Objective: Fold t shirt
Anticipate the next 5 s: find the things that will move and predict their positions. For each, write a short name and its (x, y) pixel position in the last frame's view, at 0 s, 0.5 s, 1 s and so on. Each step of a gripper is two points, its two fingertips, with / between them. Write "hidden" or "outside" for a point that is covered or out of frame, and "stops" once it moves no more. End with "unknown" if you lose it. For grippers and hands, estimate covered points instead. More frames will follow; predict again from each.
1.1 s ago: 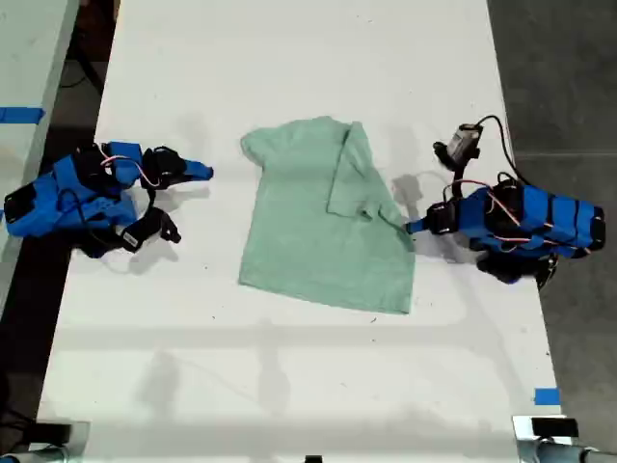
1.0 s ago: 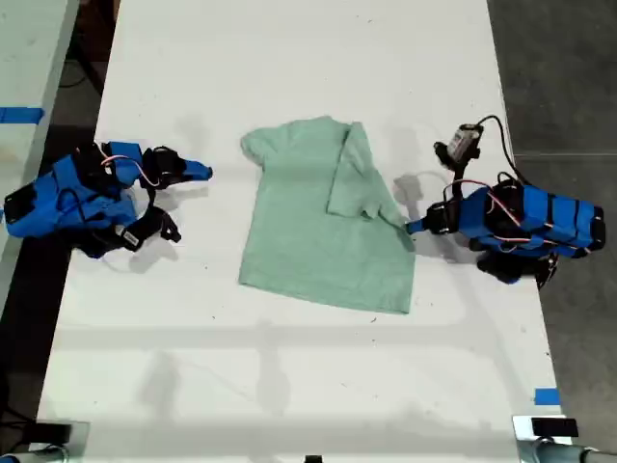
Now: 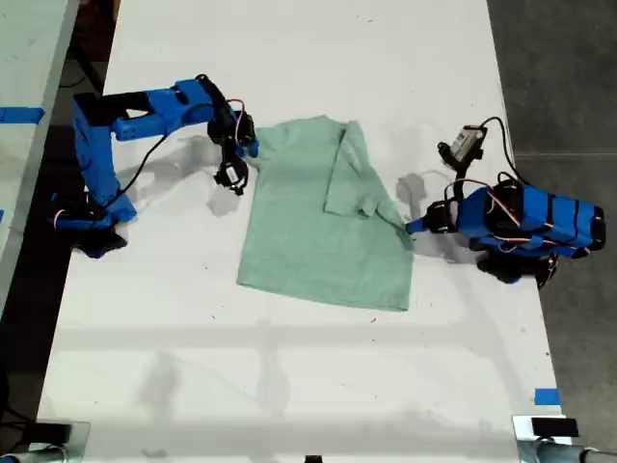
robot's left gripper: (252, 149)/(257, 149) (252, 151)/(253, 151) (310, 192)/(315, 194) (289, 149)/(293, 150) (210, 153)/(210, 153) (215, 175)/(215, 175) stops

